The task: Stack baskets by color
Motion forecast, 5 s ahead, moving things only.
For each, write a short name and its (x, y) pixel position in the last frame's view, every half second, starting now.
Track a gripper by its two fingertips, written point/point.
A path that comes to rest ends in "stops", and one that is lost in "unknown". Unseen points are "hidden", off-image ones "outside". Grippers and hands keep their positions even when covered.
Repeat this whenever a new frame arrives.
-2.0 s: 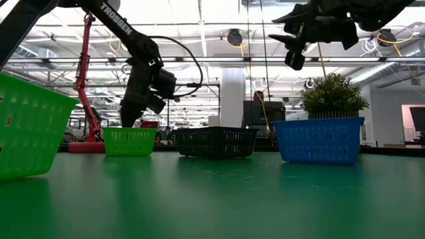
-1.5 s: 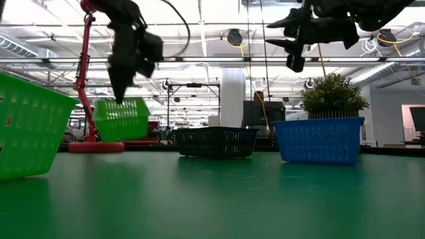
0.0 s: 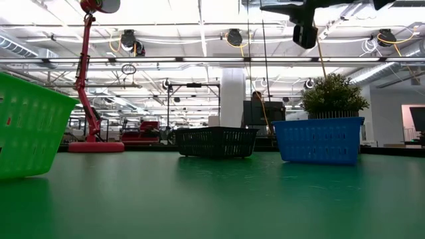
green plastic basket: hidden hidden (13, 5) (25, 30) (30, 73) (28, 106) (35, 103) (35, 112) stops
green plastic basket: (27, 127) (27, 127) (27, 127) (27, 127) (27, 127) (27, 127) (33, 119) (34, 123) stops
robot's left gripper: outside outside outside (2, 21)/outside (7, 68)/(5, 66) (1, 98)/outside (27, 111)/(9, 97) (63, 36)/(45, 0) (124, 12)/(125, 2) (135, 21)/(139, 15) (139, 27)/(144, 21)
robot's right gripper: outside/(263, 5) outside/(264, 7) outside/(264, 6) outside/(271, 1) outside/(273, 3) outside/(273, 5) outside/(273, 5) outside/(266, 15) outside/(240, 9) (203, 38)/(203, 47) (198, 76)/(196, 79)

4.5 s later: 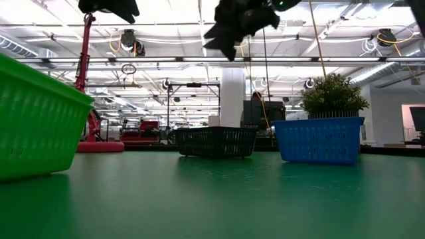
robot's left gripper: (135, 21)/(139, 15) (139, 27)/(144, 21) (139, 28)/(145, 23) (140, 28)/(145, 23) (140, 28)/(145, 23) (140, 28)/(144, 23) (139, 28)/(143, 23) (139, 26)/(143, 21) (135, 18)/(137, 12) (128, 10)/(130, 2) (128, 9)/(130, 1)
robot's right gripper: (203, 38)/(203, 47) (198, 76)/(196, 79) (192, 95)/(190, 98) (190, 120)/(186, 122) (202, 139)/(199, 139) (207, 138)/(207, 138) (220, 88)/(220, 89) (257, 20)/(257, 20) outside outside outside

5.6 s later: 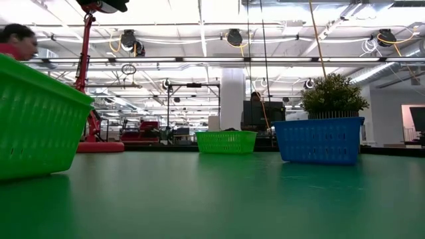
robot's left gripper: (126, 8)/(128, 0) (126, 9)/(128, 0) (126, 9)/(128, 0) (126, 9)/(128, 0) (121, 6)/outside (132, 20)/(133, 12) (136, 26)/(137, 19) (150, 23)/(151, 17) (170, 27)/(173, 20) (184, 31)/(188, 22) (203, 23)/(208, 14)
robot's right gripper: outside outside outside outside outside outside outside outside (332, 30)/(336, 47) (293, 56)/(297, 73) (339, 105)/(343, 117)

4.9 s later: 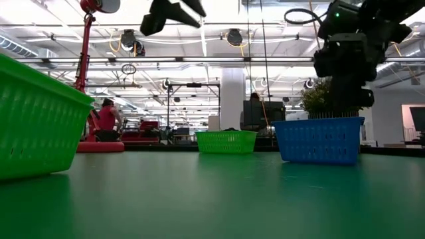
blue plastic basket: (319, 141) (319, 141) (323, 141) (276, 60) (248, 31) (234, 37) (234, 45) (234, 52) (181, 27) (90, 1) hidden
robot's left gripper: (201, 23)/(206, 13) (204, 28)/(209, 19) (204, 28)/(209, 19) outside (214, 21)/(220, 0) (215, 49)/(219, 35) (221, 67)/(224, 58) (219, 64)/(220, 63) (178, 31)/(178, 31) outside outside
robot's right gripper: (331, 99)/(336, 113) (345, 116)/(344, 126) (338, 136)/(337, 139) (287, 87)/(287, 87) (258, 54)/(258, 54) (244, 66)/(244, 66) (245, 67)/(245, 67) (239, 64)/(239, 65) outside/(227, 11) outside/(248, 7) outside

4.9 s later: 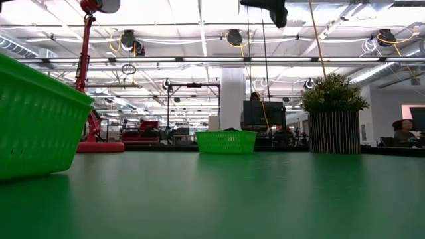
robot's left gripper: outside outside outside outside outside outside outside (53, 54)/(52, 43) (102, 51)/(108, 40) (117, 50)/(123, 38) (133, 57)/(139, 47)
robot's right gripper: outside outside outside outside outside outside outside/(241, 3) (235, 22)/(241, 32) (225, 83)/(229, 88) (230, 121)/(233, 122) (242, 138)/(244, 138)

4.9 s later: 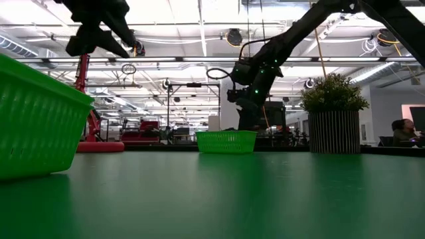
green plastic basket: (226, 142) (224, 125) (217, 75) (207, 47) (208, 44) (210, 52) (202, 50) (193, 43) (192, 28) (195, 30) (139, 15)
robot's left gripper: (129, 56)/(136, 46) (143, 60)/(149, 52) (162, 22)/(167, 11) (180, 23)/(187, 11) (175, 29)/(182, 18) (175, 49)/(178, 43) (182, 46)/(182, 46) (175, 51)/(175, 51) (178, 33)/(178, 32) (186, 43)/(186, 42) (144, 32)/(144, 31)
robot's right gripper: (239, 135)/(242, 135) (238, 117)/(239, 118) (238, 61)/(238, 62) (233, 38)/(233, 38) (233, 35)/(234, 36) (234, 38)/(234, 38) (227, 33)/(228, 33) (232, 15)/(240, 29) outside/(206, 4) (199, 22)/(204, 35) outside/(205, 6)

